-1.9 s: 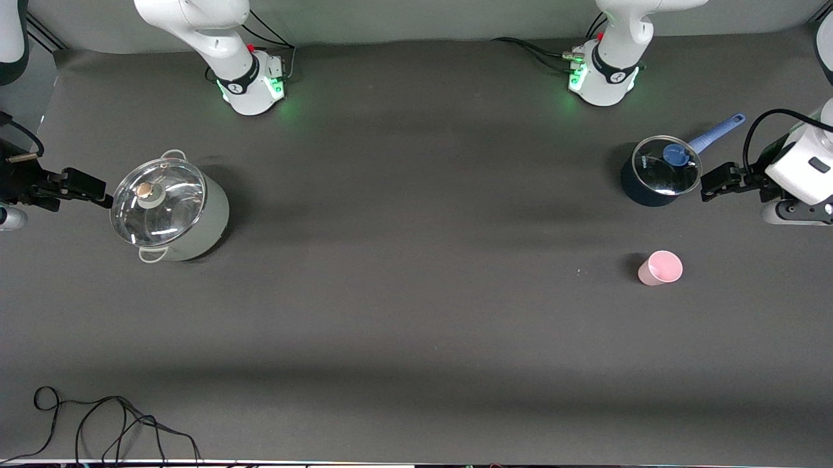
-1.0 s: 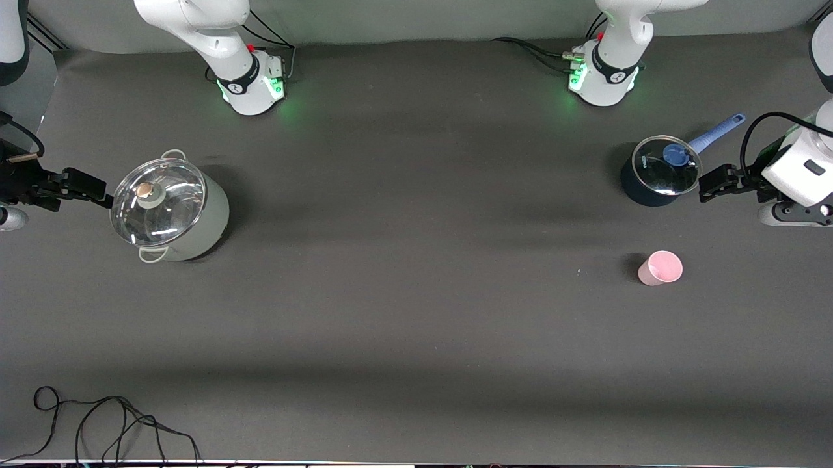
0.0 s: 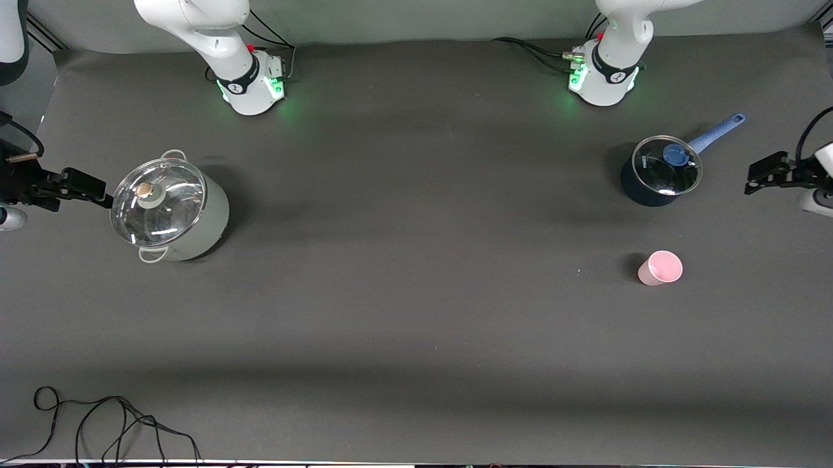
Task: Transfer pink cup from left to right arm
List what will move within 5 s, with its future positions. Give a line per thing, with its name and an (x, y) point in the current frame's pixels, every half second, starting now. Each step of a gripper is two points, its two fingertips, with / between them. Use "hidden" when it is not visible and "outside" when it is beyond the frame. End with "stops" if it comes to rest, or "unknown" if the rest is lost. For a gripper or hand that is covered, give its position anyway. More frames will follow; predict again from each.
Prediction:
robot's left gripper: (749, 191)/(804, 207) (773, 194)/(815, 223) (772, 213)/(796, 249) (708, 232)/(715, 268) (705, 240)/(712, 277) (687, 245)/(695, 281) (674, 244)/(683, 278) (670, 248)/(681, 282) (660, 253)/(671, 286) (650, 258)/(661, 292) (644, 263)/(655, 294)

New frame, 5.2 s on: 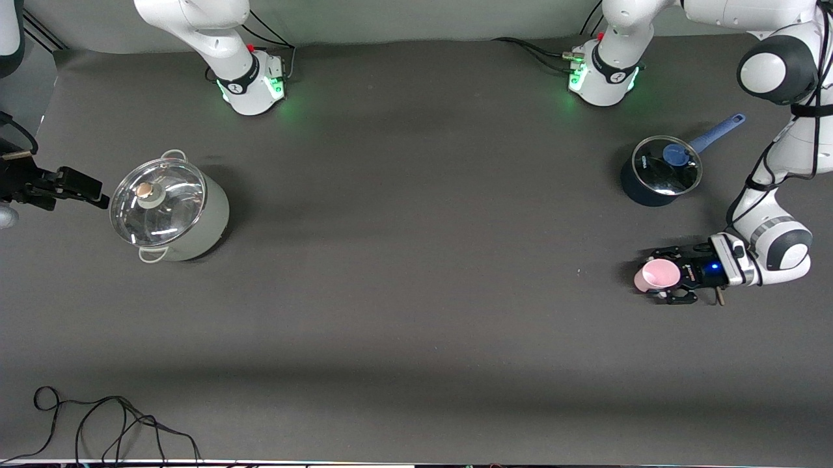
pink cup: (656, 274) (623, 295) (573, 332) (541, 359) (500, 359) (436, 345) (393, 311) (363, 290) (354, 288) (350, 286) (348, 284)
robot's left gripper: (638, 268)/(646, 292) (613, 285)/(621, 310) (550, 327)/(562, 355) (517, 353)/(532, 383) (476, 353)/(494, 384) (409, 341)/(432, 369) (371, 311)/(397, 339) (334, 286)/(359, 312) (332, 289)/(358, 313) stops
robot's right gripper: (56, 205)/(105, 204) (53, 206)/(103, 204) (53, 205)/(102, 204) (52, 205)/(102, 204) (50, 205)/(101, 204) (50, 205)/(100, 204) (45, 205)/(96, 204) (50, 198)/(90, 210) (132, 189)/(163, 214) (237, 203)/(270, 232) (280, 210)/(316, 237)

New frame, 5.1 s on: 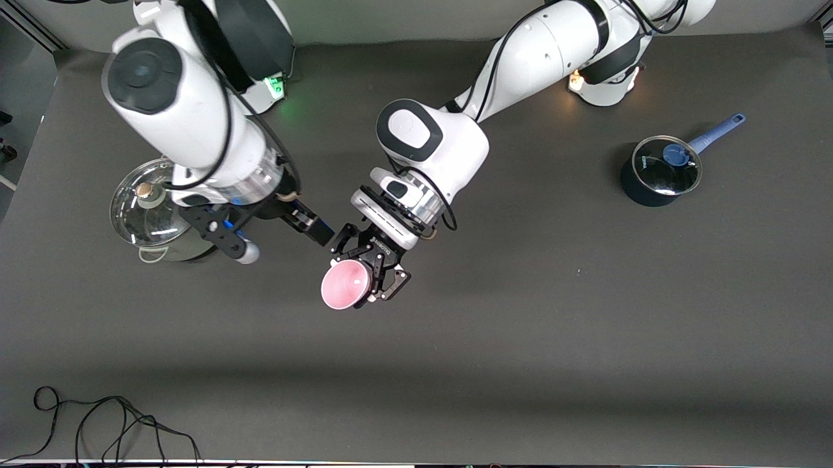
pink cup: (348, 283) (348, 283) (345, 281) (342, 278) (342, 278) (342, 278) (337, 274) (338, 278) (330, 291) (228, 326) (130, 331)
robot's left gripper: (327, 285)/(353, 309) (327, 285)/(353, 309) (324, 281)/(349, 305) (322, 279)/(347, 303) (322, 279)/(347, 303) (322, 279)/(347, 303) (319, 276)/(344, 301) (321, 278)/(348, 304) (325, 280)/(360, 313) (353, 308)/(387, 344) (427, 346)/(454, 392)
robot's right gripper: (288, 214)/(325, 241) (275, 228)/(312, 257) (295, 260)/(330, 288) (299, 261)/(334, 289) (301, 254)/(336, 281) (310, 261)/(331, 277) (321, 268)/(323, 270) (321, 268)/(323, 269) (314, 280)/(316, 281) (216, 318)/(217, 319) (98, 324)/(99, 325)

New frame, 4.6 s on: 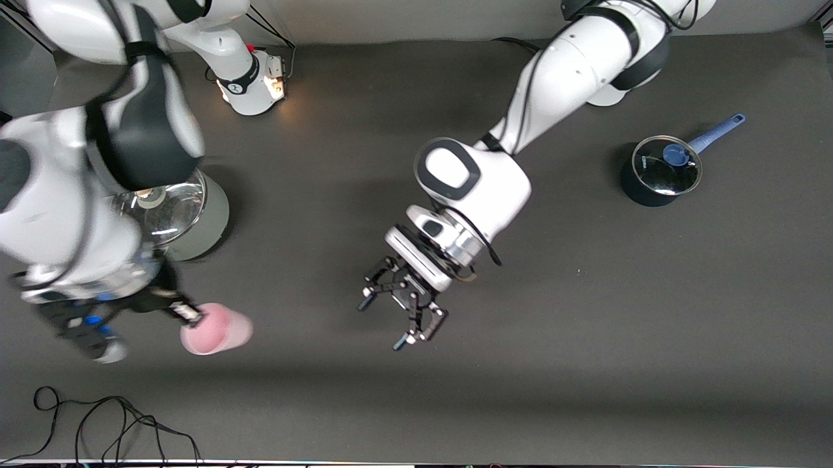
pink cup: (216, 330) (120, 331) (151, 316) (184, 309) (210, 326) (215, 330) stops
robot's left gripper: (358, 312)/(391, 349) (441, 349)/(467, 396) (574, 341)/(589, 390) (655, 319)/(670, 364) (732, 297)/(765, 342) (792, 249)/outside (748, 236)/(809, 244) (706, 231)/(758, 224) (689, 209)/(743, 203) (689, 208)/(743, 202) (694, 212)/(751, 206)
robot's right gripper: (200, 319)/(202, 320) (96, 324)/(98, 325) (132, 308)/(134, 308) (167, 307)/(169, 307) (195, 327)/(196, 327) (198, 331)/(200, 331) (195, 332)/(205, 333) (180, 320)/(213, 323) (144, 296)/(184, 296) (83, 255)/(131, 256) (47, 217)/(98, 219)

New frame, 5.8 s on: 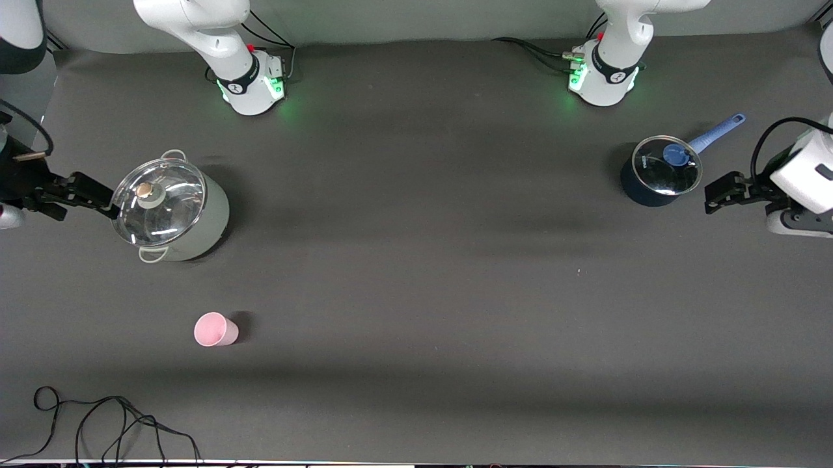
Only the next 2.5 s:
robot's right gripper: (66, 216)/(115, 215) (59, 216)/(109, 215) (54, 216)/(103, 215) (65, 203)/(114, 197) stops

